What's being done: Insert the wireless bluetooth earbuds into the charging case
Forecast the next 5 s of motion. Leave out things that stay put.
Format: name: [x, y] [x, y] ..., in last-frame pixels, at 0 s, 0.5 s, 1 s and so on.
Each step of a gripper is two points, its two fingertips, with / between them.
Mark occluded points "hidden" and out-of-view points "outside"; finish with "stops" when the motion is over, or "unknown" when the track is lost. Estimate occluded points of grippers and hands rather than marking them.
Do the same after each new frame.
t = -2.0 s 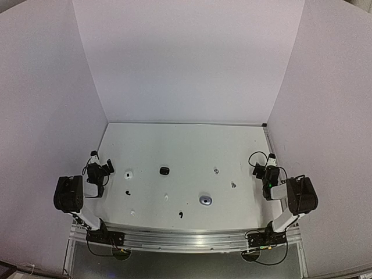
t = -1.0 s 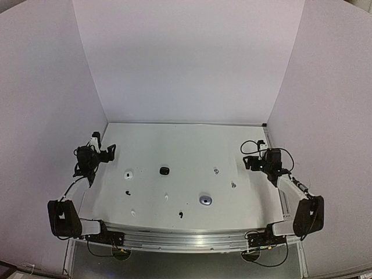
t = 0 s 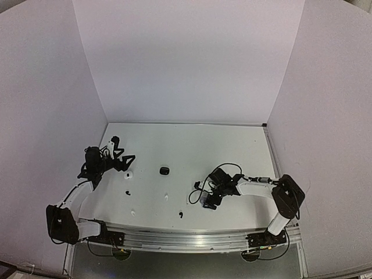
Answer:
purple charging case: [205, 201] [205, 197] [194, 178] [164, 142] [160, 142] [159, 142] [160, 147] [160, 153] stops
left gripper: [124, 150]/[135, 156] [126, 150]/[136, 156] [134, 148]/[142, 154] [154, 142]/[156, 151] [156, 140]/[157, 147] [157, 141]/[157, 145] [157, 145]/[157, 150] [157, 149]/[157, 156] stops
right gripper: [203, 206]/[206, 196] [204, 201]/[206, 193] [192, 183]/[196, 174] [159, 148]/[170, 137] [153, 149]/[164, 137] [153, 149]/[163, 137] [157, 155]/[164, 143] [160, 161]/[164, 149] stops

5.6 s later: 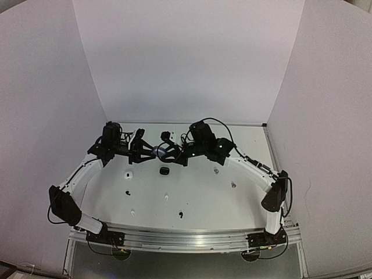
right gripper: [160, 159]/[165, 149] [160, 161]/[165, 150] [160, 163]/[164, 151] [158, 162]/[163, 149] [157, 160]/[161, 147] [158, 158]/[162, 146] [161, 152]/[165, 143] [170, 148]/[173, 141] [192, 145]/[195, 140] [215, 142]/[217, 139] [230, 166]/[234, 167]

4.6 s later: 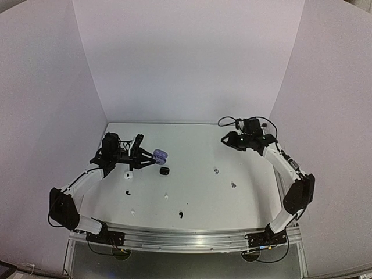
right gripper: [221, 141]/[223, 139] [233, 176]/[239, 177] [234, 183]/[240, 184] [233, 184]/[239, 186] [231, 184]/[236, 186] [229, 184]/[234, 185] stops

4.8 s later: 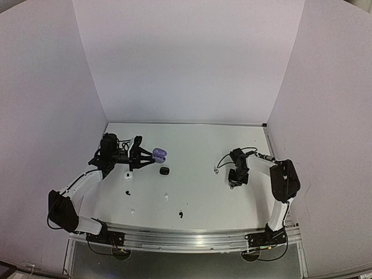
silver-purple earbud: [231, 187] [230, 186] [226, 178] [214, 158] [186, 145] [168, 150] [165, 152] [161, 153] stops
right gripper: [230, 185]/[234, 187] [230, 185]/[233, 186] [225, 177]/[228, 177] [214, 159]/[216, 156] [186, 147]/[188, 143] [169, 152]/[170, 148] [165, 154]/[166, 150] [162, 155]/[163, 152] stops

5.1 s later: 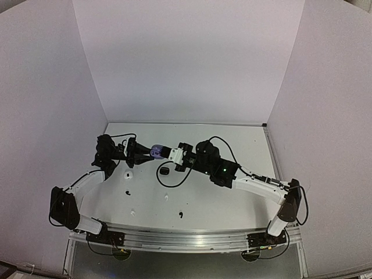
silver-purple earbud: hidden hidden hidden hidden hidden [216, 171] [216, 171] [216, 171] [215, 171] [212, 170] [207, 170]
right gripper: [162, 155]/[163, 151] [162, 155]/[163, 151] [162, 155]/[163, 151] [161, 156]/[164, 148] [170, 145]/[175, 139] [201, 147]/[205, 146] [221, 166]/[225, 166] [218, 170]/[222, 170] [215, 172]/[220, 172] [211, 171]/[216, 171] [206, 170]/[211, 170]

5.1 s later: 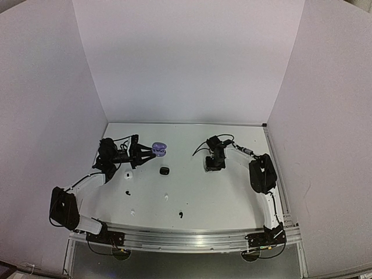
right gripper: [206, 170]/[210, 170] [204, 171]/[209, 171] [203, 171]/[208, 171] [204, 171]/[208, 171] [205, 170]/[208, 170] [204, 170]/[208, 169] [201, 170]/[205, 170] [200, 169]/[204, 169] [198, 169]/[202, 169] [198, 167]/[201, 167] [199, 164]/[202, 163]

